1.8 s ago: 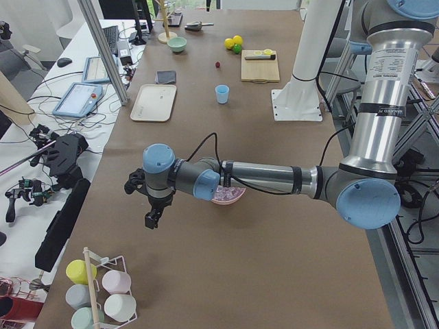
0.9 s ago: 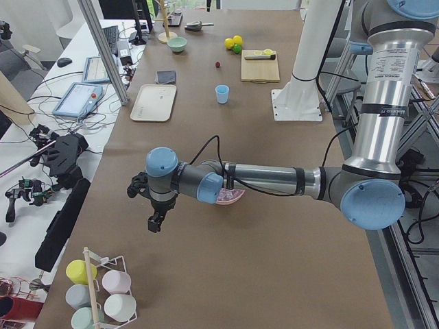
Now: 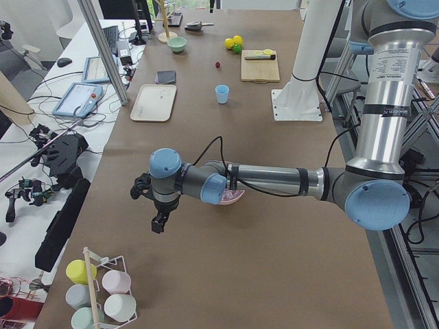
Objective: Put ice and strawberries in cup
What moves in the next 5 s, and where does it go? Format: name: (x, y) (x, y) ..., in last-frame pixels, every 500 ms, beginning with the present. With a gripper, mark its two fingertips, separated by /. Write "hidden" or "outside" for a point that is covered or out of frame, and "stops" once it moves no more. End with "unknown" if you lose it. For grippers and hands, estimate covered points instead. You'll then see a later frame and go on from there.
robot's left gripper: (161, 230)/(173, 209) (163, 231)/(175, 211) (163, 228)/(175, 207) (173, 206)/(185, 187) (184, 179)/(198, 164) (200, 181)/(216, 169) (216, 192)/(232, 183) (219, 194)/(233, 187) (219, 195)/(231, 190) stops
robot's right gripper: (212, 14)/(213, 9) (212, 14)/(213, 9) (212, 14)/(212, 9) (213, 15)/(213, 10) (215, 16)/(215, 11) (216, 18)/(215, 13) (217, 19)/(216, 15) stops

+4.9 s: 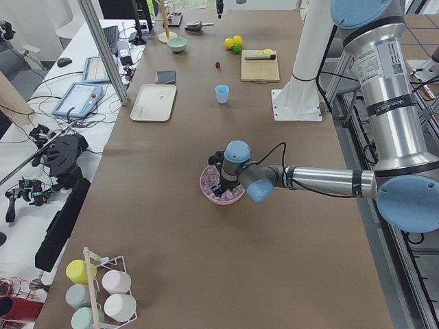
clear ice cube: (219, 195) (219, 195) (219, 195) (218, 191) (215, 178) (211, 165) (209, 156) hidden hidden (223, 83) hidden
robot's left gripper: (219, 196)/(230, 191) (220, 196)/(229, 192) (222, 197)/(232, 192) (224, 198)/(232, 193) (229, 194)/(233, 192) (225, 174)/(228, 171) (213, 143)/(216, 139) (218, 111)/(219, 108) (225, 90)/(225, 86) (224, 83)/(224, 80) (221, 87)/(222, 84)

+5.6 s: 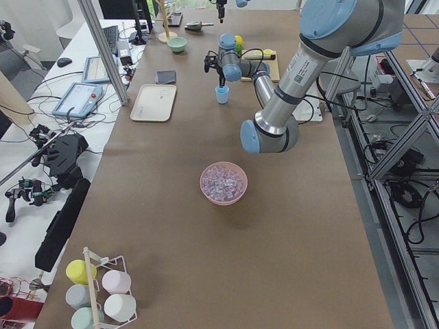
robot's left gripper: (222, 88)/(222, 85) (221, 90)/(222, 81) (216, 102)/(219, 90) (209, 122)/(215, 110) (200, 139)/(210, 129) (195, 162)/(205, 149) (204, 180)/(211, 163) (211, 194)/(213, 176) (213, 191)/(214, 173) (216, 192)/(217, 176) (218, 193)/(219, 179)

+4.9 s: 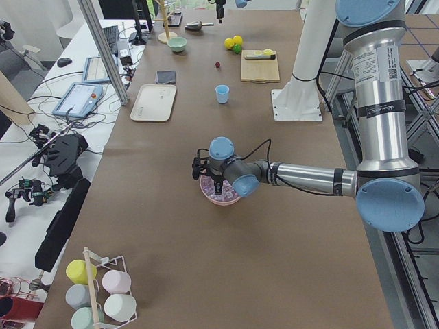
clear ice cube: (222, 195) (222, 195) (222, 195) (222, 195) hidden hidden hidden (229, 88) (227, 85) (224, 82) hidden
robot's left gripper: (218, 192)/(218, 178) (221, 195)/(221, 182) (222, 194)/(222, 184) (222, 191)/(222, 186) (223, 181)/(223, 177) (219, 152)/(219, 148) (217, 118)/(217, 114) (229, 94)/(229, 90) (226, 81)/(226, 78) (224, 81)/(224, 78) (221, 89)/(222, 86)

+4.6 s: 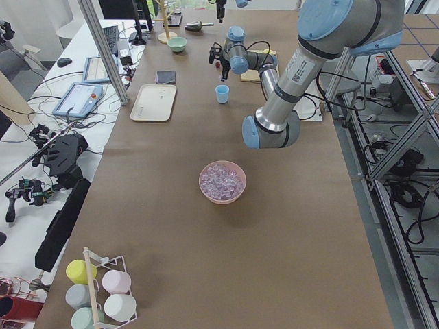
robot's left gripper: (223, 82)/(223, 79) (221, 90)/(222, 87) (222, 90)/(223, 83) (216, 92)/(218, 80) (203, 109)/(208, 98) (197, 132)/(205, 120) (198, 156)/(206, 142) (211, 179)/(213, 160) (215, 189)/(213, 170) (218, 183)/(216, 165) (224, 184)/(222, 168)

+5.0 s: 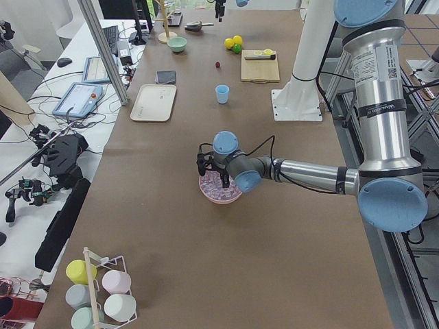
clear ice cube: (230, 188) (230, 188) (230, 188) (230, 188) (230, 188) (231, 187) (231, 183) (221, 146) (212, 110) (213, 96) (217, 87)
robot's left gripper: (224, 184)/(222, 168) (226, 185)/(224, 170) (227, 186)/(226, 172) (229, 186)/(227, 173) (229, 186)/(228, 177) (230, 186)/(229, 179) (230, 180)/(229, 175) (222, 156)/(221, 151) (211, 112)/(210, 108) (220, 90)/(218, 87) (220, 83)/(219, 79)

